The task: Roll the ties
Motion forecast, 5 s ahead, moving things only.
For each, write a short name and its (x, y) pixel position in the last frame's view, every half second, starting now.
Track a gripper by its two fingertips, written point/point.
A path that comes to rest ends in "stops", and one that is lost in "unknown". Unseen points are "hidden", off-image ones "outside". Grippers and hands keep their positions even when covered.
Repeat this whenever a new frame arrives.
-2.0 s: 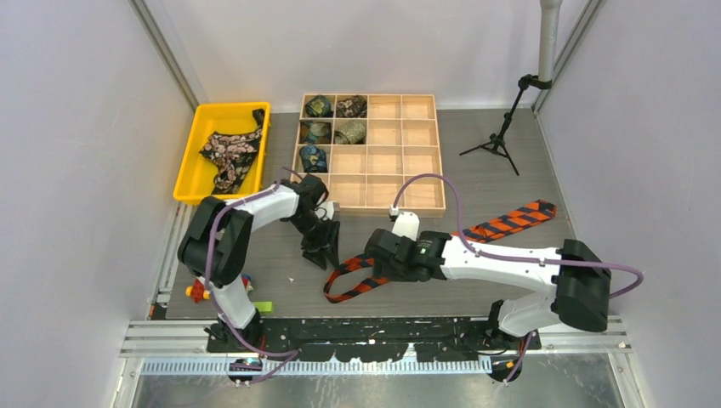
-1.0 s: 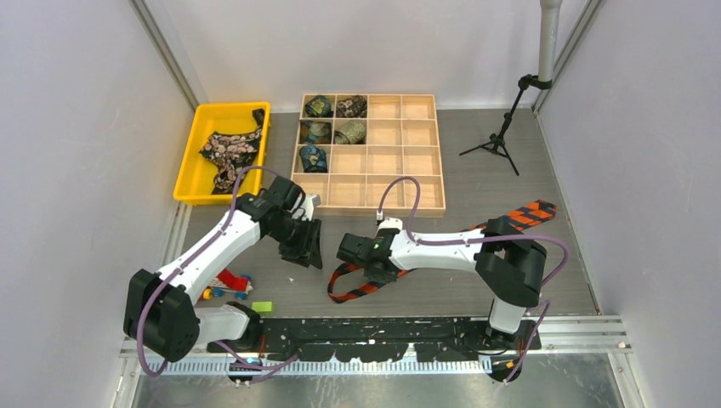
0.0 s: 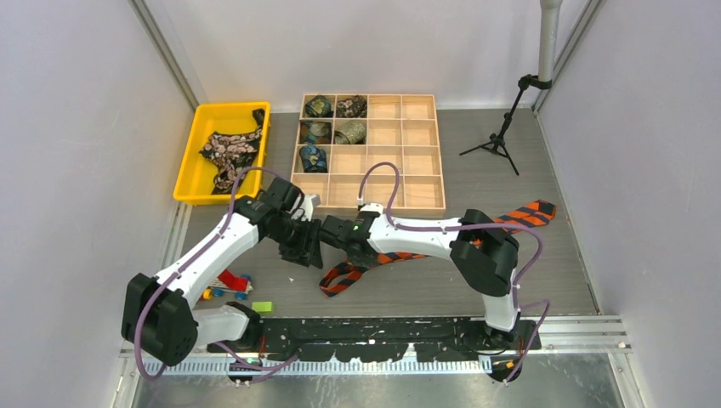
robot's left gripper: (311, 266)/(322, 266) (313, 267)/(323, 267) (313, 268)/(323, 268) (316, 268)/(326, 268) (325, 273)/(335, 272) (327, 269)/(336, 269) (325, 266)/(334, 266) (326, 272)/(333, 272) (325, 270)/(332, 270) (296, 260)/(326, 256) (299, 282)/(314, 271)
robot's right gripper: (365, 261)/(365, 261) (365, 258)/(365, 258) (357, 253)/(357, 253) (352, 254)/(358, 255) (356, 251)/(368, 253) (356, 239)/(372, 242) (369, 229)/(386, 232) (379, 228)/(396, 233) (381, 230)/(397, 233) (368, 226)/(384, 228) (356, 235)/(371, 236)

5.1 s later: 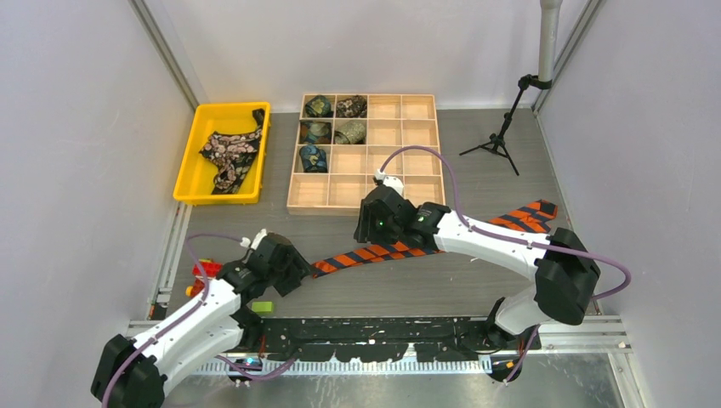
robot's left gripper: (301, 283)/(314, 271) (308, 276)/(315, 268) (305, 268)/(307, 267) (297, 274)/(309, 267) (300, 270)/(310, 265) (337, 241)/(347, 240) (389, 226)/(396, 227) (399, 230)/(405, 231) (404, 237)/(410, 238) stops
robot's right gripper: (356, 236)/(370, 237) (356, 238)/(371, 239) (357, 241)/(372, 242) (356, 246)/(371, 246) (389, 233)/(400, 235) (433, 247)/(438, 249) (435, 266)/(439, 268) (425, 258)/(430, 260) (425, 254)/(430, 257) stops

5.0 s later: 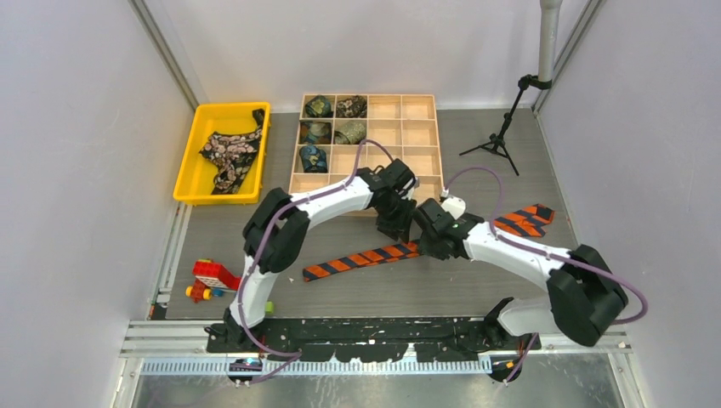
robot's left gripper: (400, 239)/(408, 241) (343, 246)/(355, 248) (296, 274)/(306, 273) (295, 275)/(303, 272) (300, 278)/(306, 274) (300, 276)/(307, 272) (300, 279)/(306, 274) (304, 276)/(305, 275) (299, 272)/(299, 272) (296, 269)/(296, 269) (295, 267)/(295, 267)
robot's right gripper: (422, 249)/(429, 252) (402, 235)/(410, 238) (353, 247)/(361, 247) (334, 254)/(342, 253) (331, 255)/(338, 254) (333, 263)/(339, 263) (330, 263)/(336, 262) (330, 263)/(336, 262) (326, 261)/(332, 260) (309, 264)/(312, 263) (304, 268)/(307, 267)

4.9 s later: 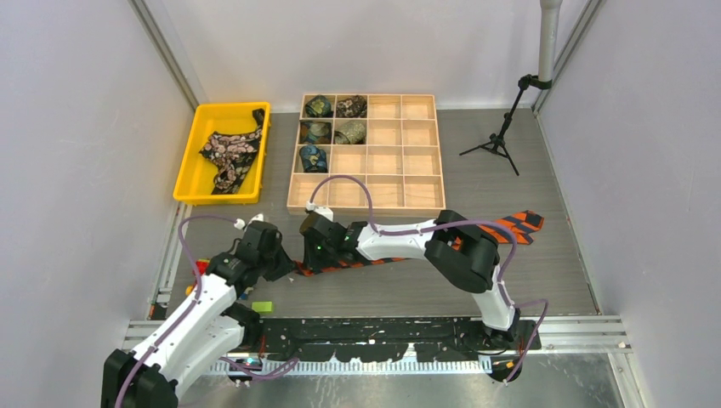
robot's left gripper: (295, 267)/(295, 267) (295, 263)/(295, 263) (295, 259)/(295, 259) (296, 260)/(296, 260) (300, 260)/(300, 260) (308, 261)/(308, 261) (308, 263)/(315, 259) (308, 260)/(313, 257) (308, 260)/(308, 260) stops
robot's right gripper: (304, 268)/(306, 267) (306, 267)/(308, 266) (300, 269)/(300, 269) (301, 269)/(301, 269) (310, 258)/(310, 258) (326, 259)/(326, 259) (326, 259)/(326, 259) (320, 261)/(326, 260) (309, 259)/(315, 259) stops

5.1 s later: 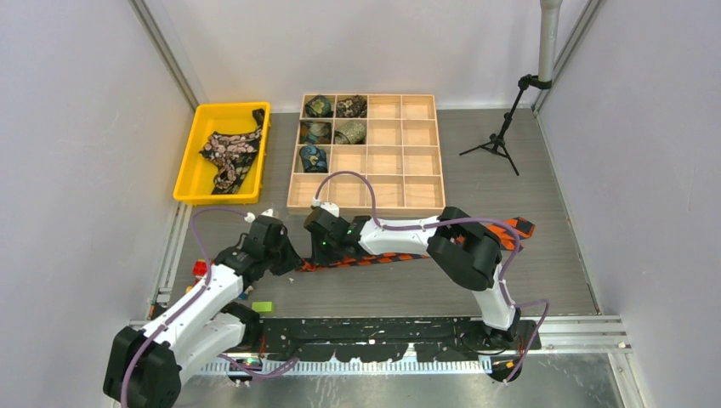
robot's left gripper: (303, 263)/(303, 263) (303, 265)/(303, 265) (299, 262)/(299, 262) (301, 262)/(301, 262) (301, 262)/(301, 262) (301, 262)/(301, 262) (299, 263)/(303, 261) (285, 269)/(301, 262) (290, 270)/(302, 261) (295, 268)/(302, 260) (299, 269)/(303, 263)

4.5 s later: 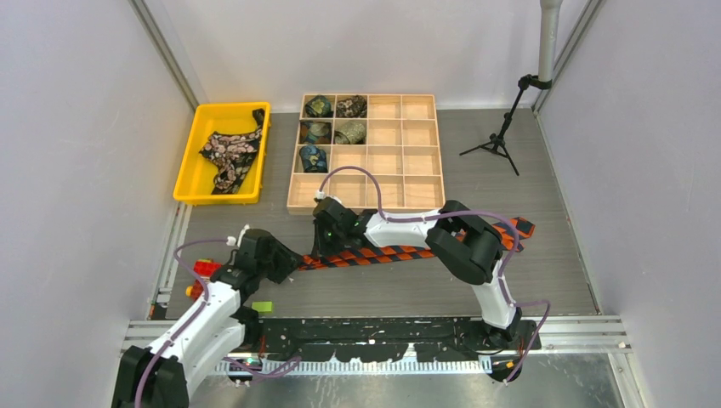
orange and navy striped tie: (415, 250) (415, 250) (415, 250) (413, 250) (411, 250) (408, 251) (405, 251) (402, 252) stops
robot's left gripper: (295, 268)/(302, 260) (299, 269)/(303, 263) (302, 266)/(302, 266) (299, 266)/(299, 266) (296, 264)/(296, 264) (294, 262)/(294, 262) (291, 260)/(291, 260) (289, 257)/(289, 257) (288, 254)/(288, 254) (295, 254)/(295, 254) (300, 254)/(300, 254)
robot's right gripper: (314, 257)/(314, 257) (314, 257)/(314, 257) (313, 257)/(313, 257) (316, 256)/(319, 256) (315, 257)/(316, 256) (307, 258)/(308, 258) (304, 258)/(305, 258) (302, 260)/(302, 260) stops

